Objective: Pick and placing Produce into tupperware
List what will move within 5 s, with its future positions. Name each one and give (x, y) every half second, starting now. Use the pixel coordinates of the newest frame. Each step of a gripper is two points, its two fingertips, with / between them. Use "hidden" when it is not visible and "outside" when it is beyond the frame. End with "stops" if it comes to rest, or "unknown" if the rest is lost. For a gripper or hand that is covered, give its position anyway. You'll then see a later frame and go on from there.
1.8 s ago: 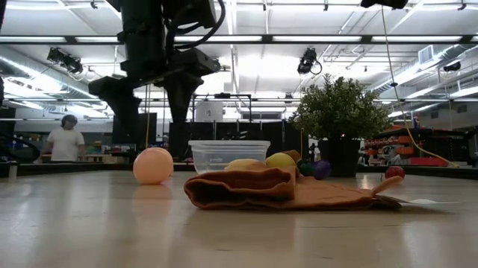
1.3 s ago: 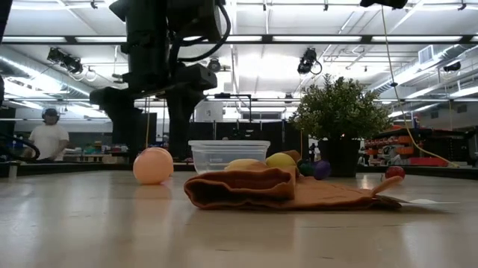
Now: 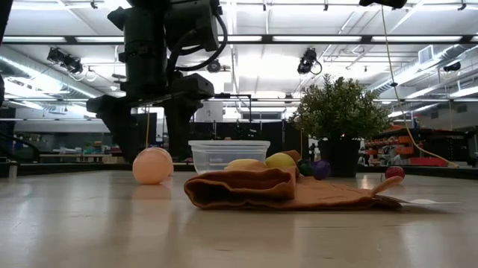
orange round toy fruit: (153, 166) (153, 166) (153, 166) (153, 166) (153, 166) (152, 166) (158, 155) (174, 127) (191, 98) (198, 85) (196, 88)
robot's left gripper: (132, 162)/(175, 157) (132, 169)/(175, 165) (136, 169)/(178, 165) (136, 169)/(177, 165) (137, 169)/(175, 165) (142, 168)/(170, 165) (140, 167)/(168, 163) (151, 141)/(179, 131) (186, 104)/(210, 88) (195, 87)/(214, 74) (189, 93)/(207, 81)

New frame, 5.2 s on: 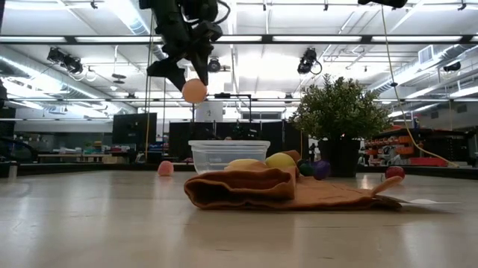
orange round toy fruit: (194, 91) (214, 91) (220, 105) (220, 122) (216, 136) (215, 146) (217, 149) (217, 152) (215, 155) stops
robot's left gripper: (189, 97)/(206, 86) (212, 96)/(226, 86) (211, 117)/(223, 113) (221, 122)/(233, 118) (215, 136)/(223, 135) (216, 146)/(225, 146) (216, 148)/(225, 148) (215, 151)/(225, 151) (214, 155)/(224, 155) (213, 158)/(223, 159) (213, 159)/(224, 159)

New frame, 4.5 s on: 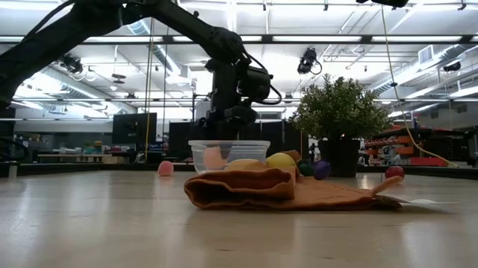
robot's left gripper: (213, 158)/(223, 159) (213, 159)/(224, 159) (213, 159)/(224, 159) (214, 159)/(224, 159) (214, 159)/(225, 159) (214, 160)/(226, 159) (214, 160)/(226, 160) (213, 160)/(226, 160) (214, 157)/(228, 158) (227, 132)/(241, 129) (222, 102)/(235, 96)

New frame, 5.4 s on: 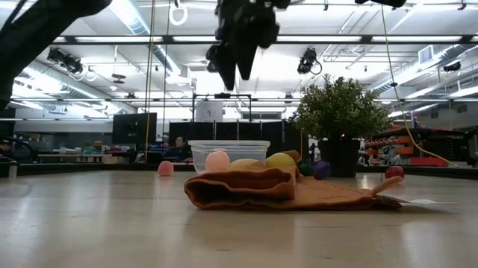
robot's left gripper: (228, 90)/(242, 80) (225, 71)/(237, 57) (204, 128)/(211, 127) (193, 80)/(202, 58) (143, 98)/(151, 89) (145, 117)/(152, 114) (148, 129)/(156, 126) (147, 145)/(161, 141) (151, 165)/(165, 163) (158, 171)/(171, 170) (161, 175)/(174, 174)
robot's right gripper: outside/(359, 3) outside/(360, 5) (368, 1)/(367, 10) (367, 0)/(367, 9) outside/(360, 7) outside/(357, 6) outside/(354, 7) outside/(352, 4) outside/(346, 7) stops

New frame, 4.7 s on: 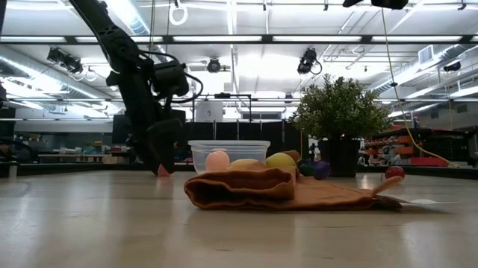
small pink toy fruit: (166, 168) (166, 168) (166, 168) (166, 168) (167, 167) (176, 156) (195, 127) (214, 99) (225, 124) (235, 129) (237, 138)
robot's left gripper: (158, 175)/(171, 175) (161, 175)/(174, 174) (163, 175)/(173, 175) (164, 175)/(171, 175) (164, 176)/(171, 175) (172, 162)/(178, 161) (185, 128)/(190, 127) (215, 106)/(222, 101) (225, 133)/(231, 129) (234, 138)/(241, 133) (234, 146)/(241, 142)

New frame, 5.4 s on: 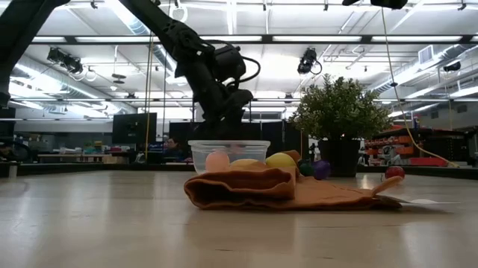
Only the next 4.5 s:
small pink toy fruit: (238, 146) (236, 145) (233, 150) (230, 156) (226, 162) stops
robot's left gripper: (236, 152)/(244, 148) (237, 151)/(244, 147) (236, 146)/(241, 143) (234, 154)/(237, 153) (231, 163)/(233, 163) (231, 163)/(234, 163) (232, 163)/(234, 163) (231, 163)/(234, 163) (236, 136)/(239, 134) (214, 123)/(214, 121)

